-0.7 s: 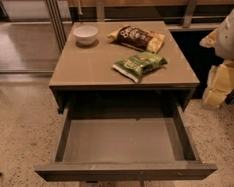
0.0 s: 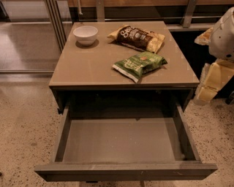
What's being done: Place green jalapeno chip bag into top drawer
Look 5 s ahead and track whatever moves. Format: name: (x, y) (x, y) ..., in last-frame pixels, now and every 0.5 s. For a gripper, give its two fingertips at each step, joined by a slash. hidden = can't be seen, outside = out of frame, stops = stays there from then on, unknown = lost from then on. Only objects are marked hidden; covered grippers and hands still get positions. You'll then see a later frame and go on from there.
green jalapeno chip bag: (140, 65) (140, 65) (140, 65) (140, 65) (140, 65) (139, 64) (139, 63) (139, 64) (137, 65) (136, 67) (136, 67)
robot gripper with yellow fingers: (199, 103)/(195, 41) (172, 89)/(175, 33) (151, 82)/(157, 33) (138, 80)/(143, 39) (134, 77)/(137, 49) (132, 70)/(133, 57) (132, 65)/(132, 60) (132, 64)/(132, 61) (132, 61)/(132, 59) stops

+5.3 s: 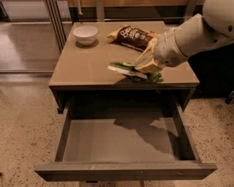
green jalapeno chip bag: (137, 72) (142, 95) (145, 125) (142, 127) (141, 126) (134, 118) (128, 113) (124, 114) (124, 114) (122, 117) (121, 119)
robot gripper with yellow fingers: (135, 68)/(135, 65) (141, 90)/(140, 86) (144, 112)/(143, 108) (142, 117)/(141, 114) (141, 118)/(140, 115) (135, 111)/(134, 108) (128, 107)/(128, 104) (125, 113)/(124, 110) (125, 114)/(125, 110) (125, 118)/(124, 107) (125, 123)/(124, 104)

